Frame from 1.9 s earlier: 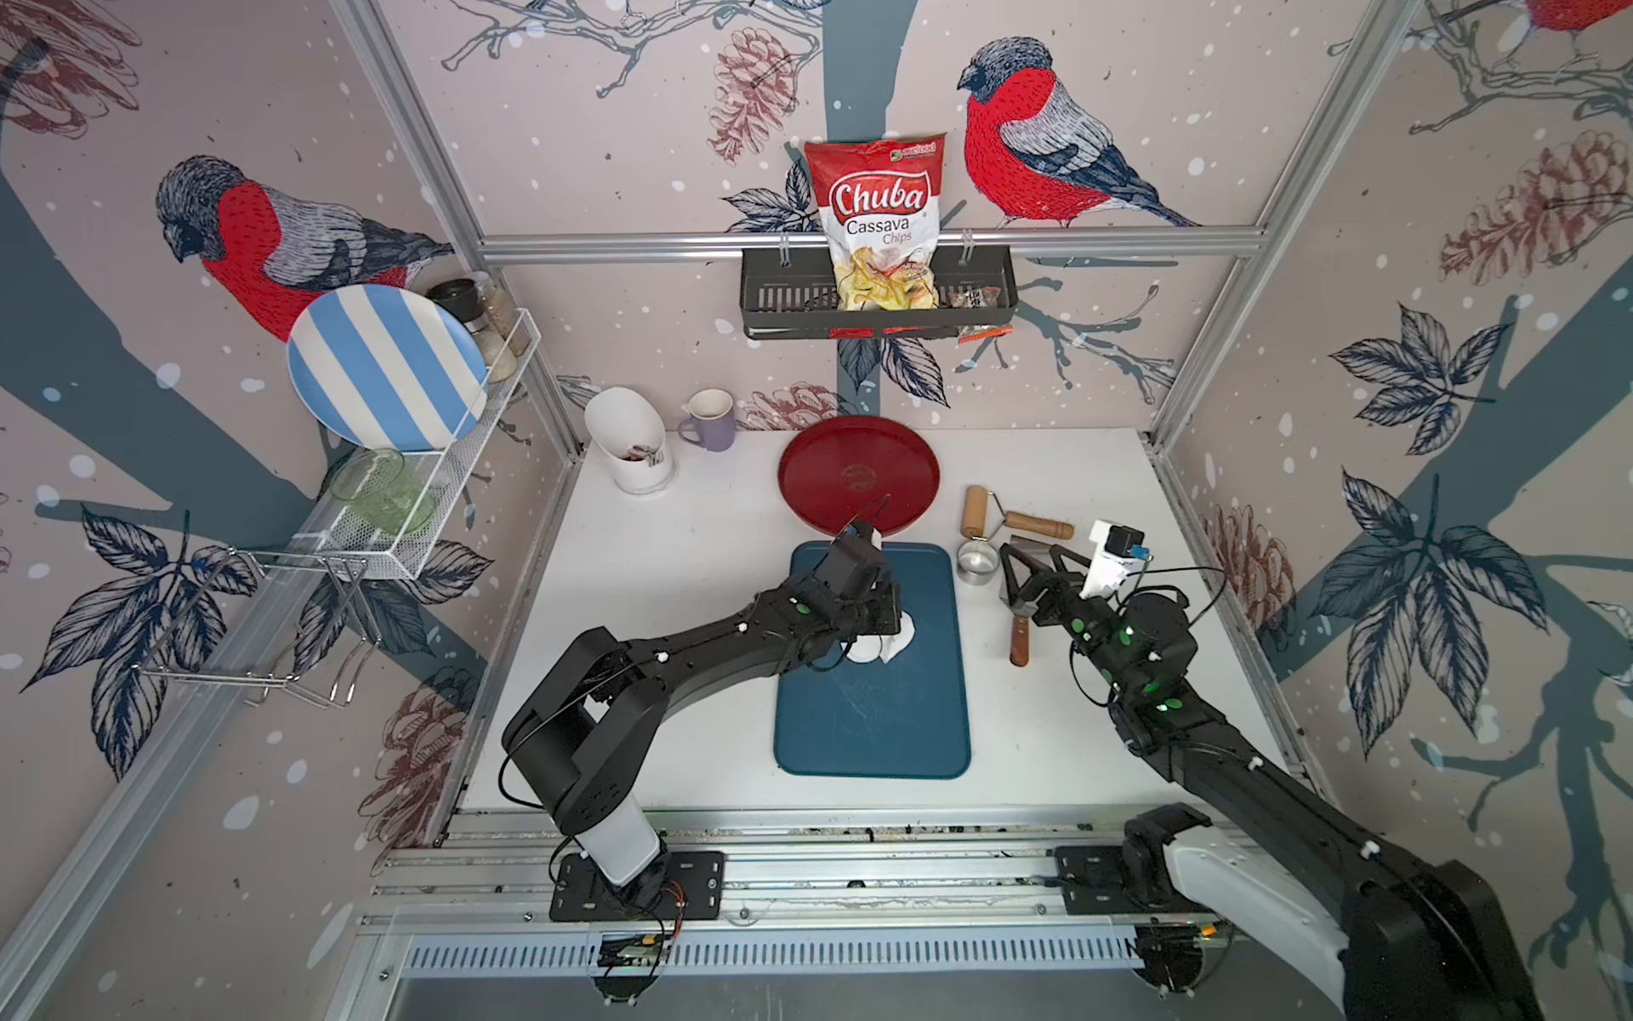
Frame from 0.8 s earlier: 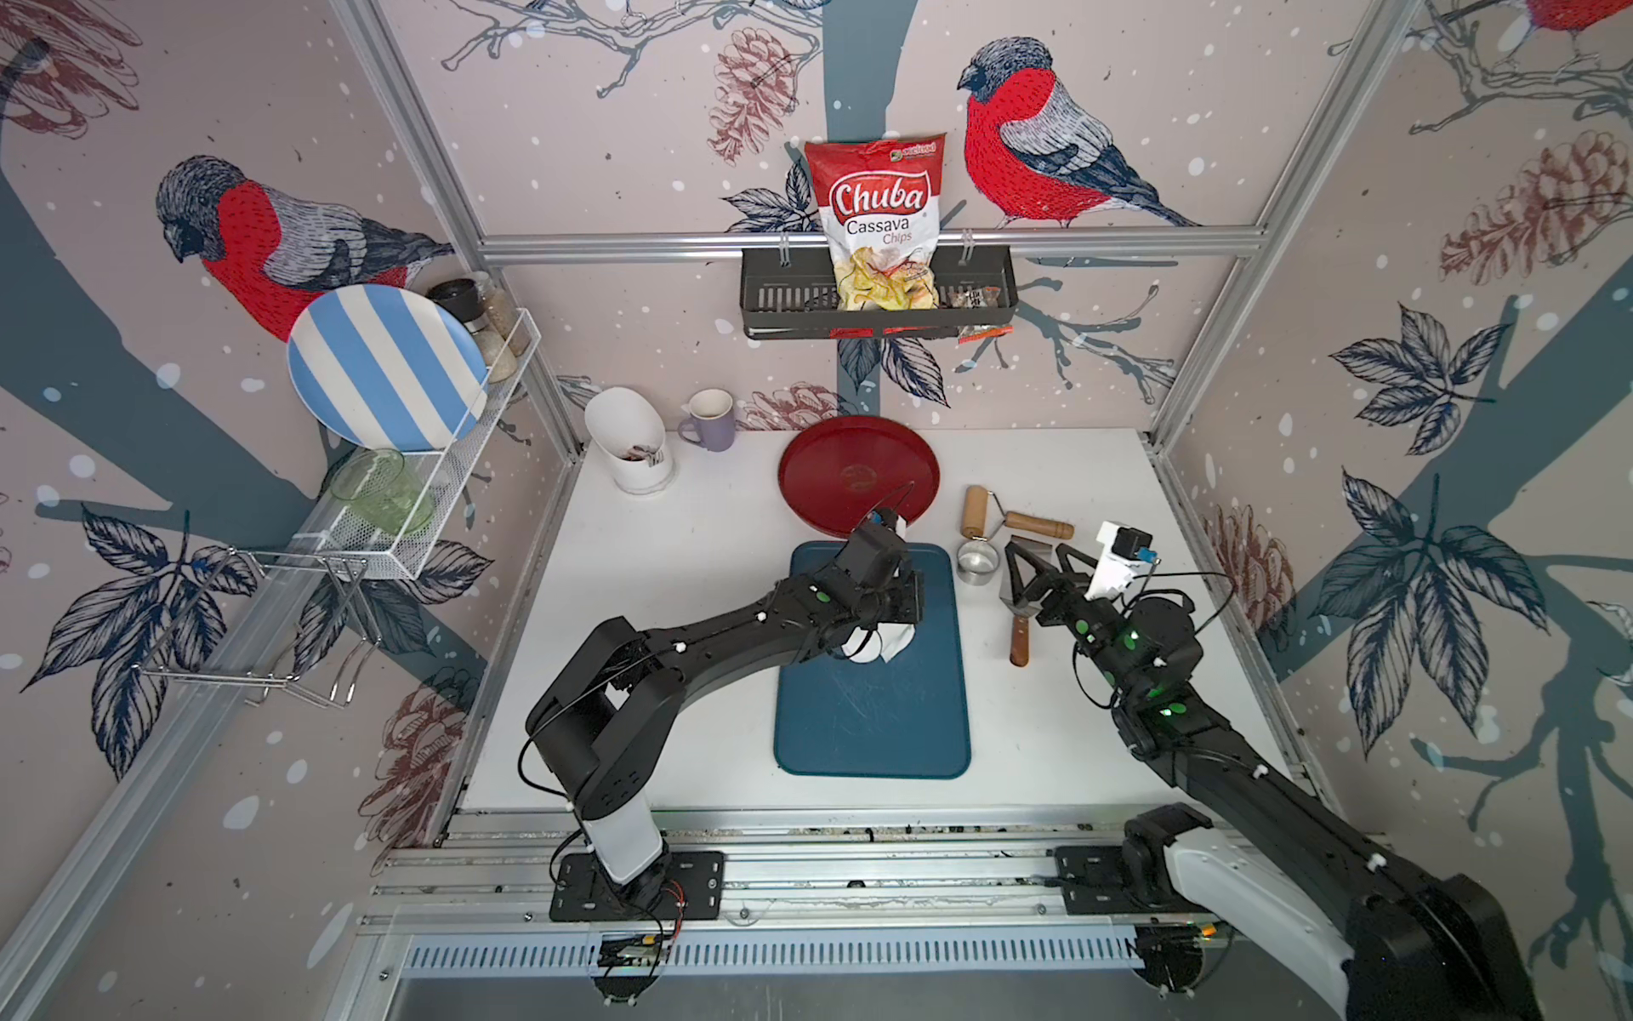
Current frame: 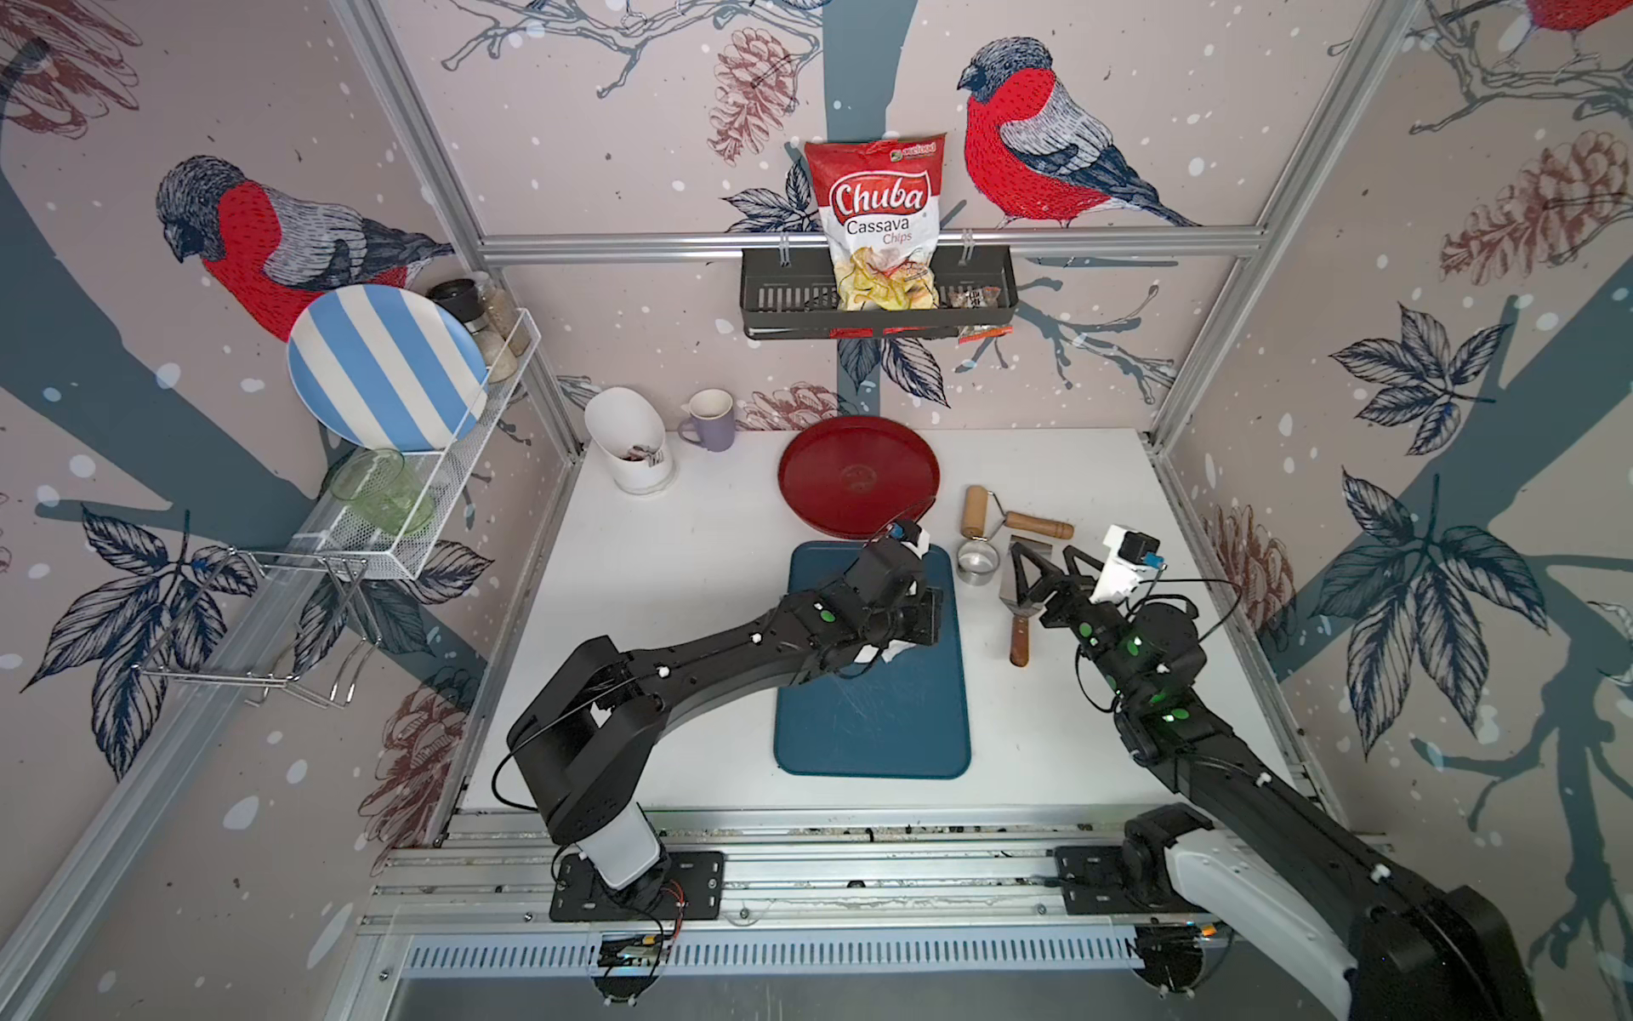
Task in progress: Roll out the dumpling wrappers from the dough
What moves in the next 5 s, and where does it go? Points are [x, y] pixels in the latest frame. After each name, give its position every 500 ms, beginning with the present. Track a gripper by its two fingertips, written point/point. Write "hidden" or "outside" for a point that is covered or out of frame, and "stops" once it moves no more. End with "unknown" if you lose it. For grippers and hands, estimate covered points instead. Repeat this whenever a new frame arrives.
robot's left gripper: [941, 606]/[941, 606] [949, 614]/[950, 614] [946, 618]/[948, 619] [934, 627]/[951, 632] [916, 620]/[946, 625] [898, 615]/[954, 615] [890, 606]/[945, 606] [883, 597]/[927, 604] [879, 605]/[913, 611] [883, 612]/[912, 618] [888, 615]/[908, 619]
robot's right gripper: [1017, 547]/[1066, 549] [1018, 547]/[1067, 550] [1019, 546]/[1068, 549] [1021, 546]/[1069, 549] [1020, 543]/[1070, 545] [996, 578]/[1042, 576] [968, 588]/[1018, 582] [1003, 582]/[1058, 581] [1021, 578]/[1077, 579] stops

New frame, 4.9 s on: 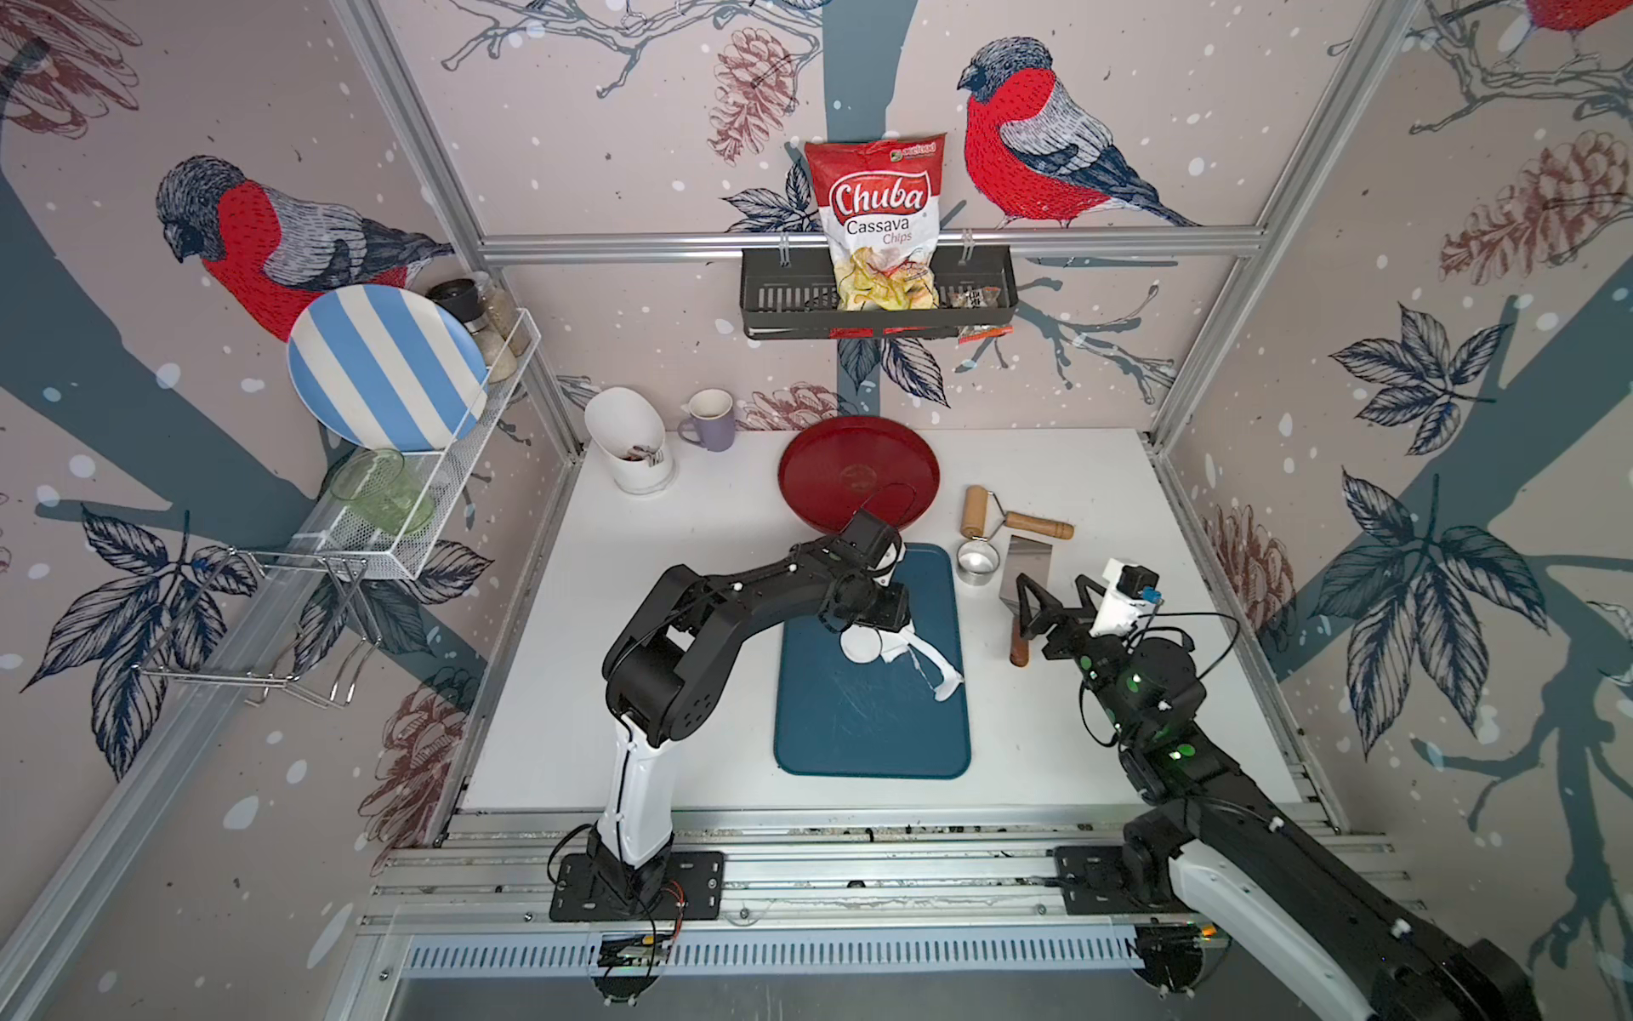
white dough scrap: [914, 653] [914, 653] [914, 653] [914, 653] [916, 655] [918, 658] [921, 661] [919, 657] [927, 623] [916, 604] [918, 594]
robot's left gripper: [887, 615]/[910, 620] [893, 615]/[906, 617] [896, 615]/[906, 617] [907, 617]/[916, 619] [909, 627]/[918, 629] [901, 639]/[910, 642] [908, 638]/[916, 640] [914, 627]/[921, 630] [935, 586]/[942, 588] [924, 566]/[932, 568] [929, 566]/[943, 569]

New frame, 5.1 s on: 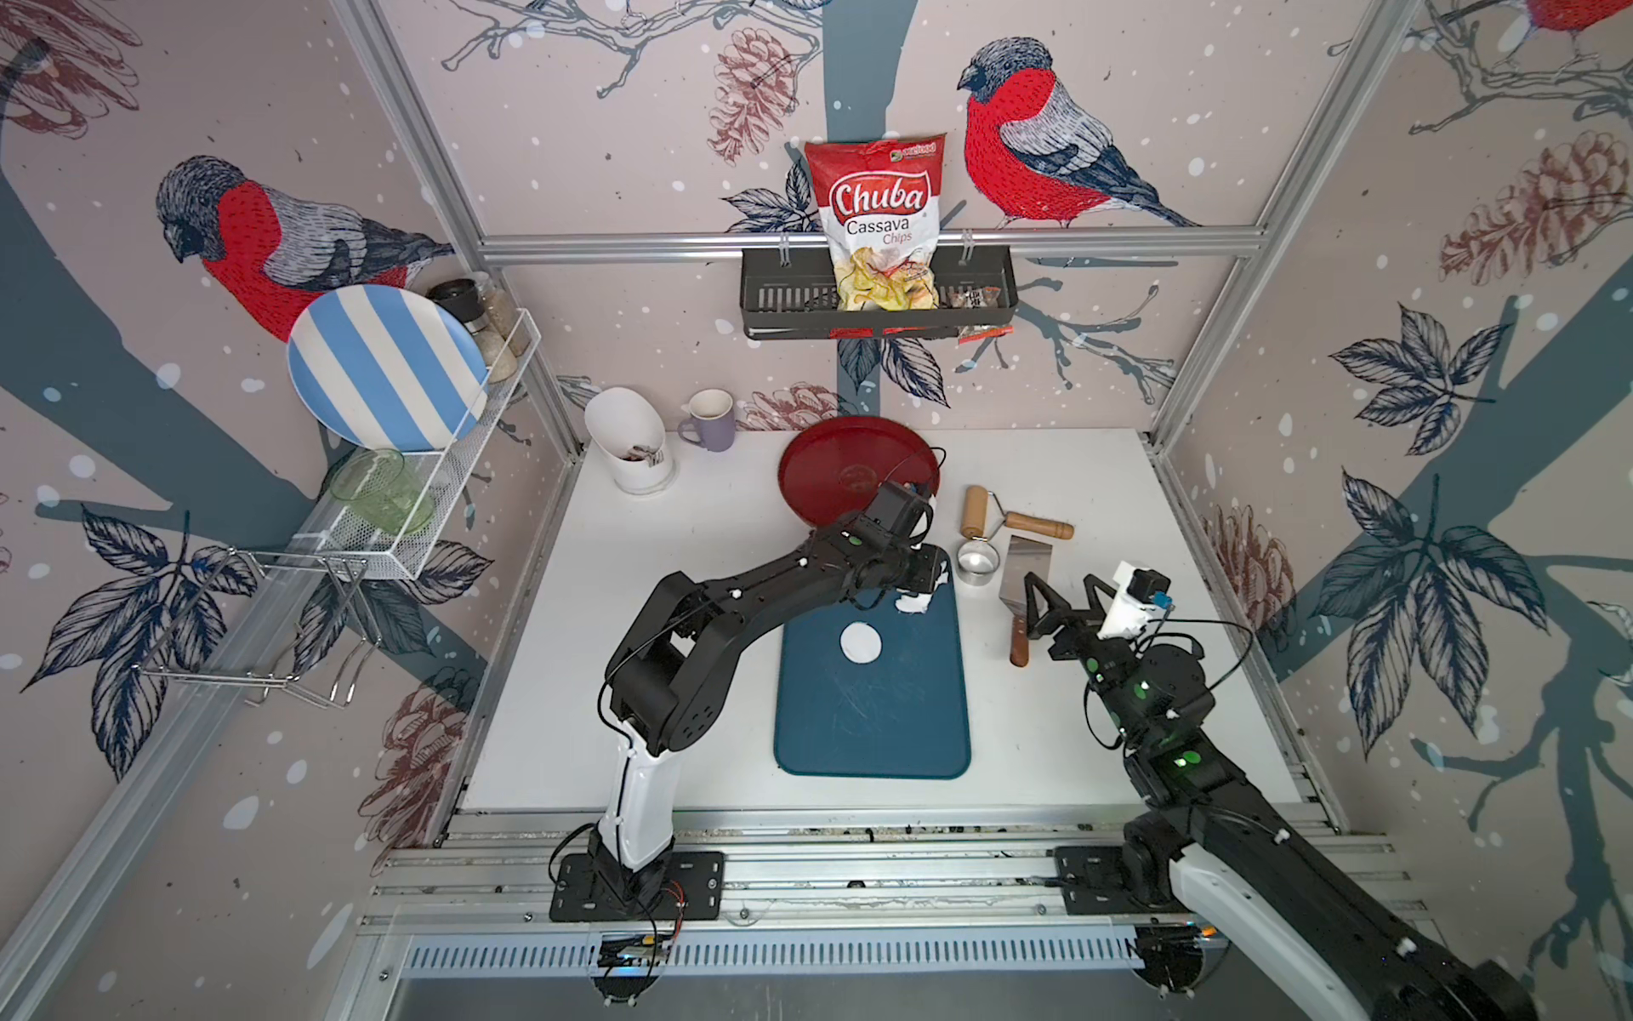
robot's left gripper: [926, 567]/[942, 571] [909, 563]/[937, 567] [909, 563]/[939, 567] [908, 557]/[940, 561] [907, 556]/[940, 560] [906, 557]/[940, 561] [893, 561]/[942, 557] [885, 556]/[935, 543] [878, 566]/[929, 546] stops
robot's right gripper: [1030, 576]/[1086, 578] [1027, 575]/[1081, 578] [977, 543]/[1025, 545] [953, 556]/[1000, 564] [946, 560]/[991, 570] [942, 561]/[987, 570] [955, 558]/[1000, 569] [951, 561]/[1000, 560] [950, 561]/[1007, 547] [946, 565]/[1004, 547] [928, 572]/[983, 542]

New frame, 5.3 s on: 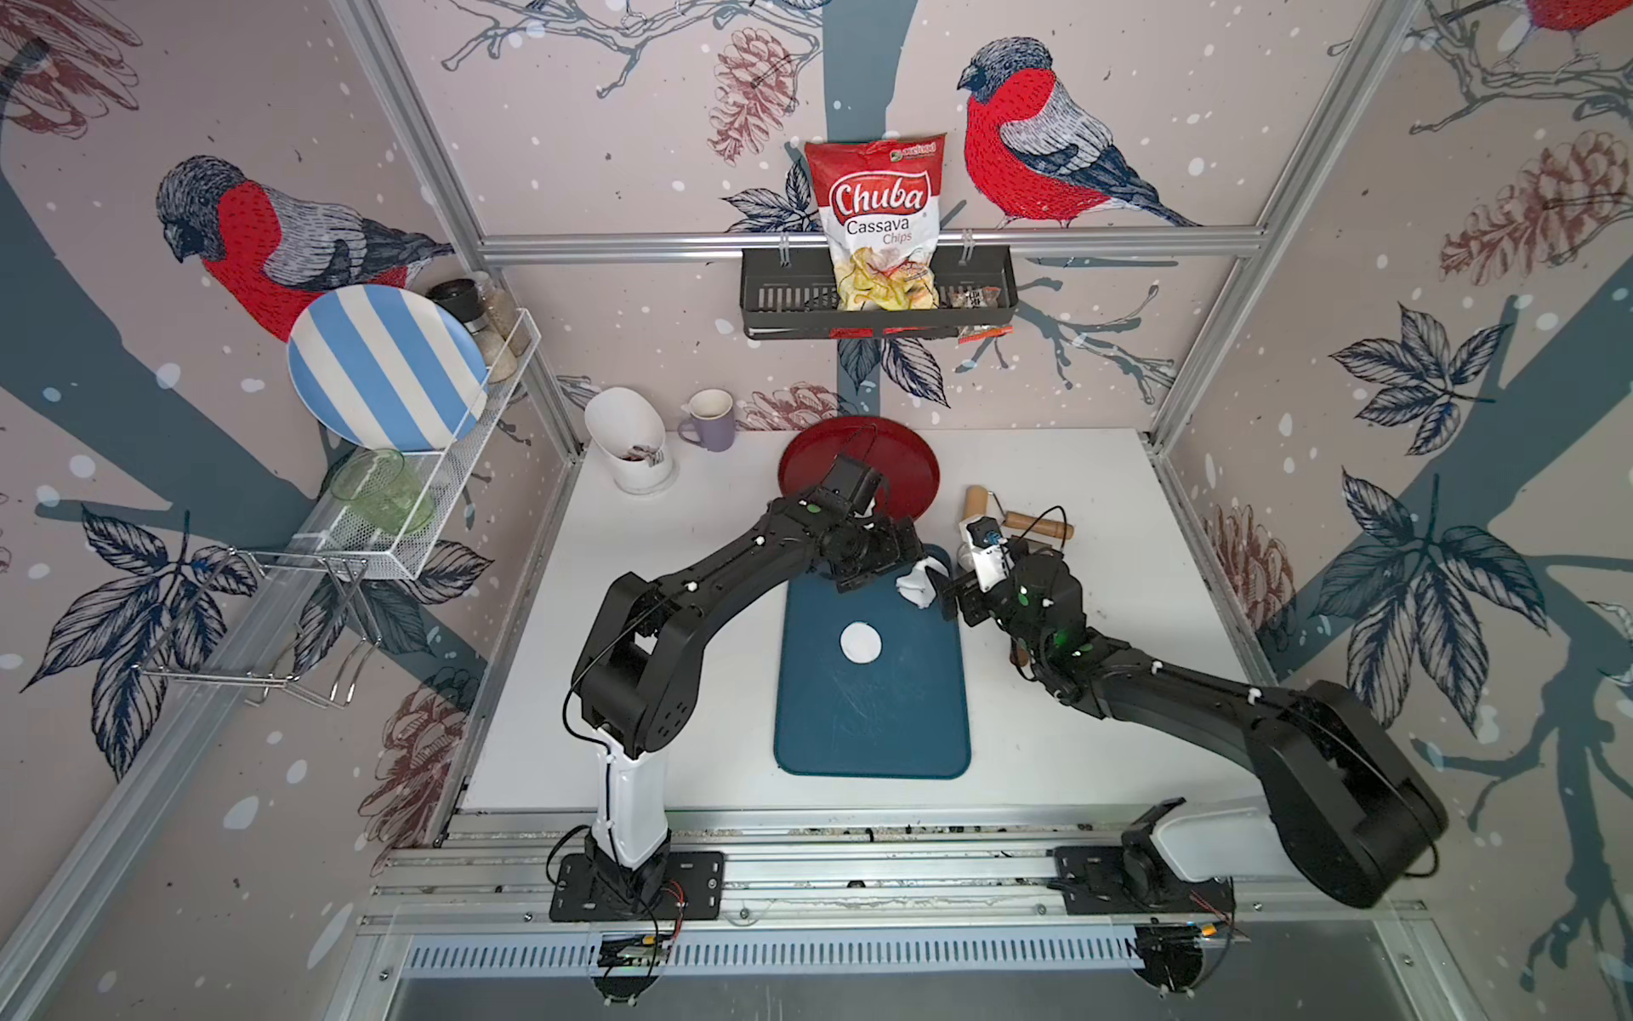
robot's left gripper: [876, 576]/[926, 554] [876, 576]/[926, 554] [877, 576]/[926, 554] [878, 577]/[928, 554] [875, 574]/[924, 550] [836, 577]/[888, 559] [792, 592]/[849, 582] [790, 600]/[846, 593] [797, 604]/[852, 600] stops
robot's right gripper: [928, 570]/[983, 540] [926, 564]/[981, 535] [929, 562]/[985, 535] [929, 562]/[985, 536] [956, 544]/[1016, 529] [992, 540]/[1050, 539] [1020, 550]/[1074, 570] [1007, 603]/[1052, 630] [996, 631]/[1044, 647] [1025, 641]/[1063, 651] [1037, 646]/[1060, 652]

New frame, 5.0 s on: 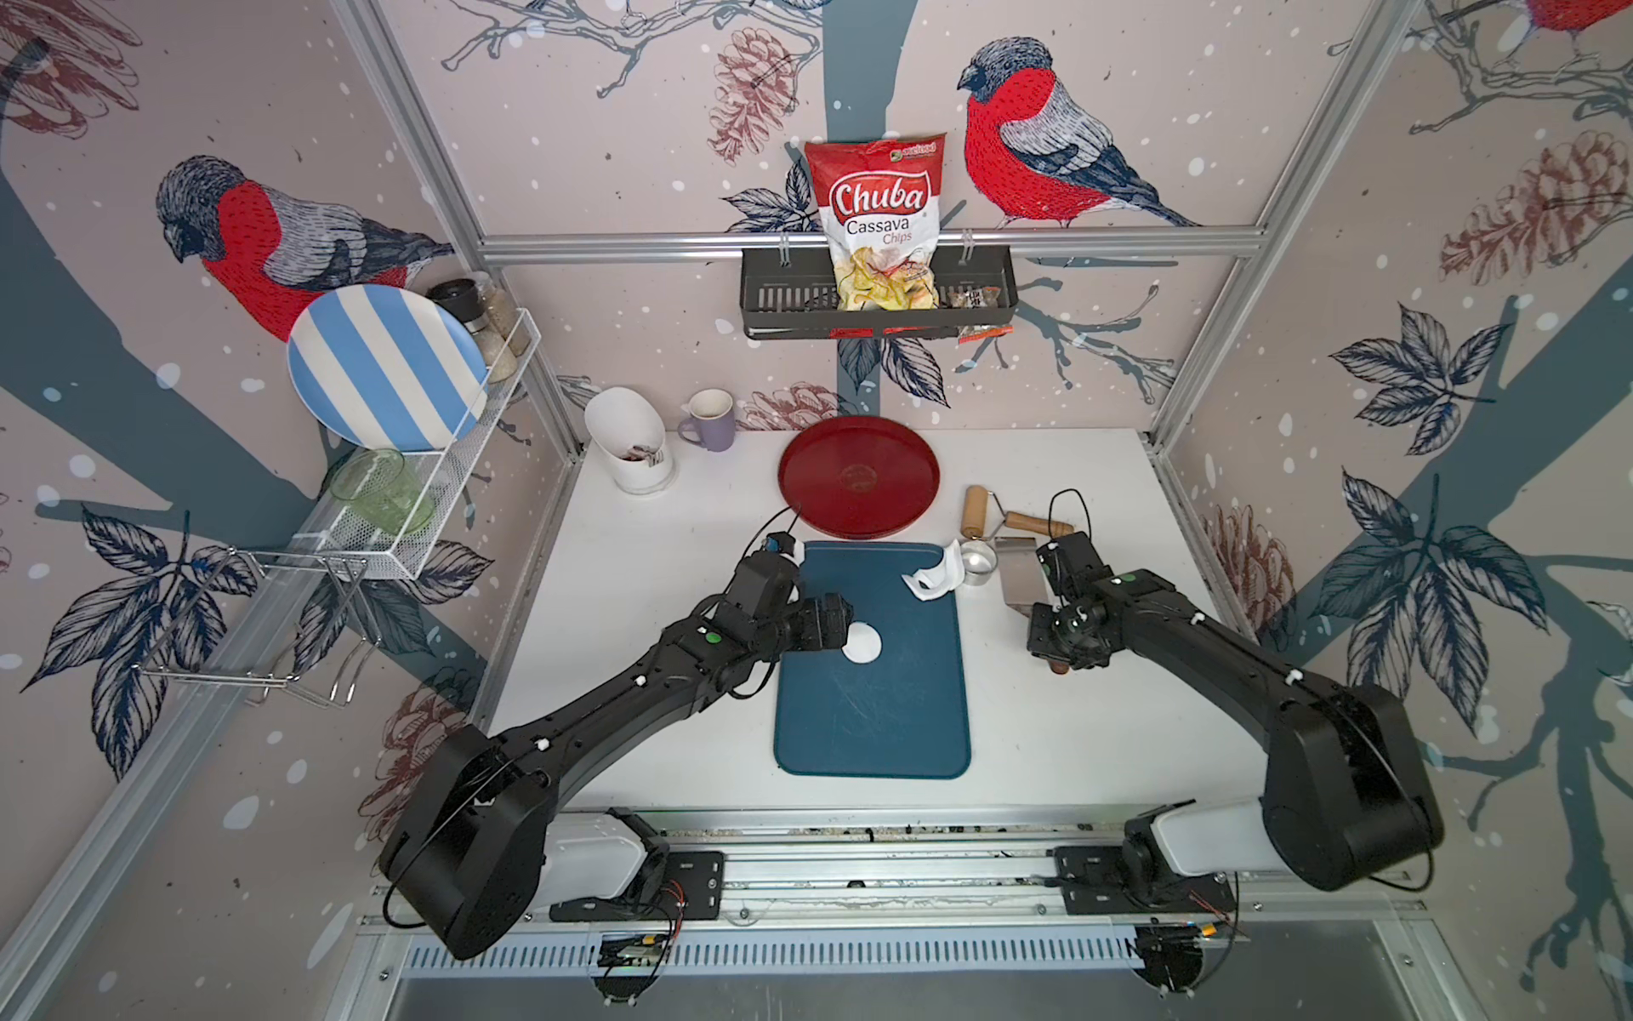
metal spatula with wooden handle: [1031, 595] [1044, 587] [1043, 552] [957, 528] [891, 536] [875, 548] [872, 548] [868, 550] [858, 524] [849, 486] [858, 466]
robot's left gripper: [796, 613]/[851, 611] [795, 610]/[849, 607] [788, 596]/[844, 591] [812, 554]/[863, 555] [822, 551]/[860, 553] [829, 537]/[849, 536] [836, 524]/[844, 524] [840, 526]/[841, 526] [818, 502]/[818, 501] [785, 480]/[785, 480] [797, 460]/[797, 460]
robot's right gripper: [1037, 646]/[1060, 652] [1046, 648]/[1057, 651] [1059, 623]/[1074, 627] [984, 608]/[997, 604] [939, 630]/[951, 621] [936, 638]/[948, 627] [935, 641]/[946, 630] [929, 645]/[952, 624] [988, 573]/[1045, 569] [1009, 555]/[1032, 566] [968, 478]/[981, 491]

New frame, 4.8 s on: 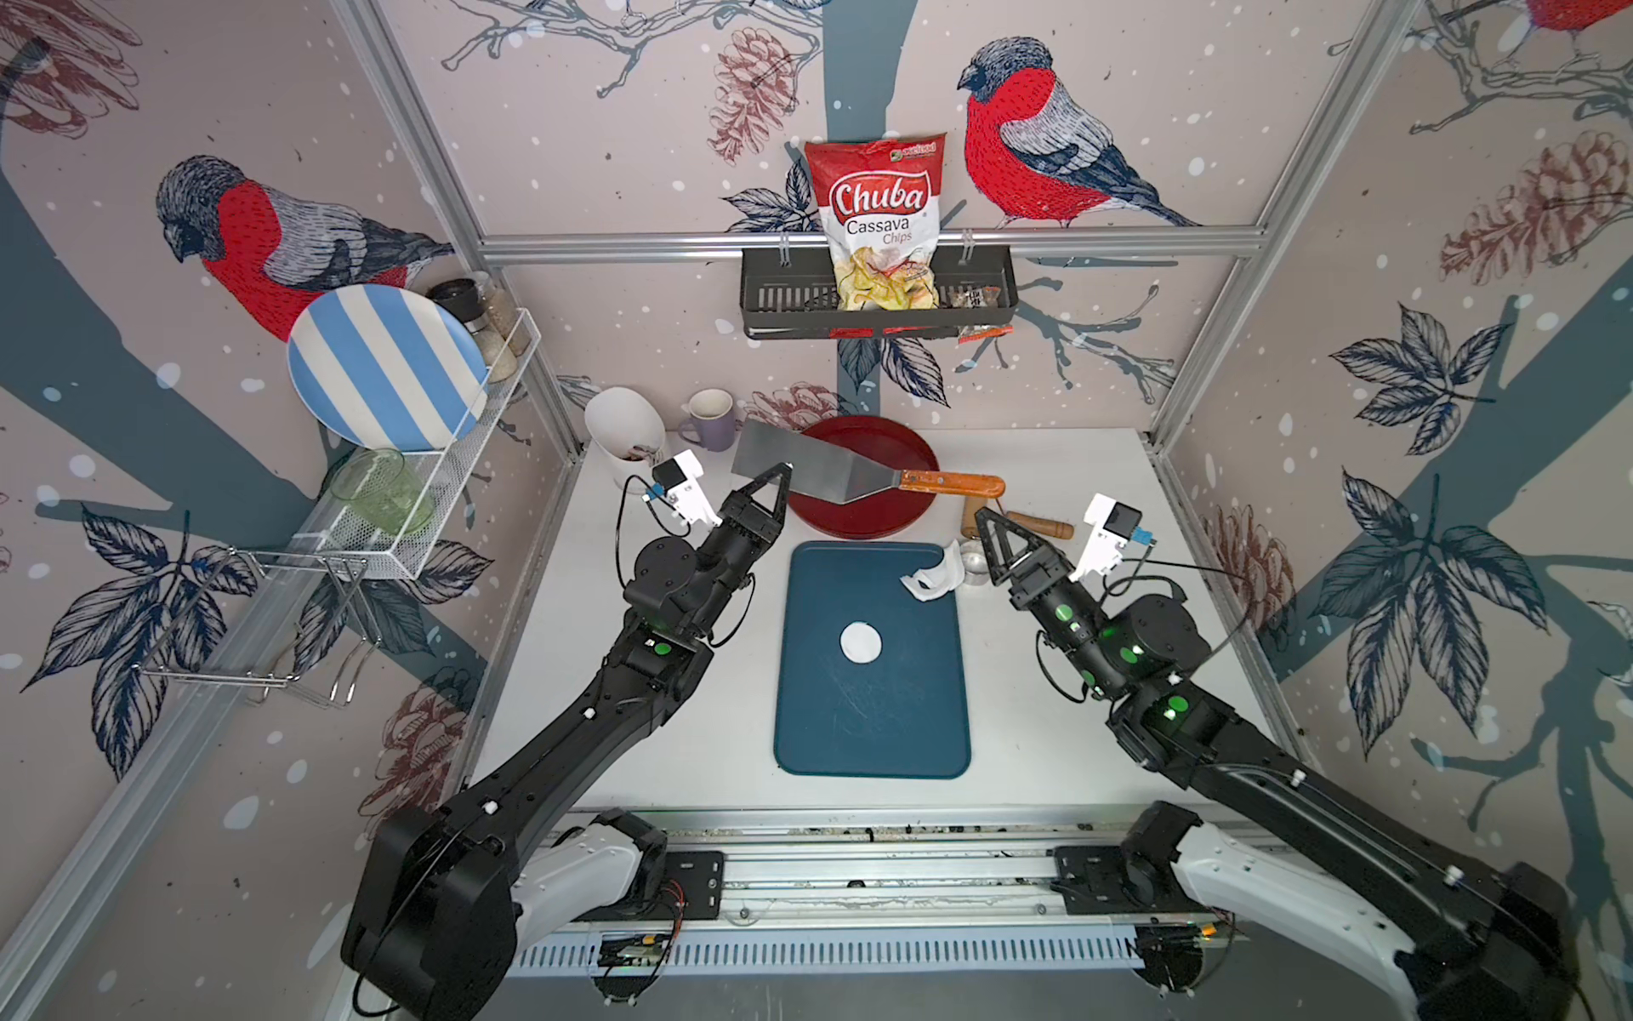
metal spatula with wooden handle: [847, 470] [868, 462] [875, 463] [881, 464] [909, 469] [966, 499] [993, 560] [978, 599] [975, 604] [975, 611] [972, 618]
robot's left gripper: [787, 468]/[787, 468] [805, 458]/[805, 458] [812, 461]/[812, 461] [815, 462]/[815, 462] [810, 480]/[829, 457] [761, 536]/[803, 512] [751, 614]/[802, 596] [755, 645]/[808, 630] [765, 657]/[819, 645] [775, 663]/[829, 653] [783, 663]/[835, 653]
robot's right gripper: [981, 512]/[999, 523] [956, 467]/[966, 479] [956, 453]/[960, 460] [962, 450]/[964, 454] [981, 454]/[983, 458] [1054, 478]/[1058, 481] [1055, 538]/[1061, 540] [1016, 566]/[1023, 567] [1014, 562]/[1022, 563] [1013, 570]/[1021, 572] [1010, 575]/[1017, 577]

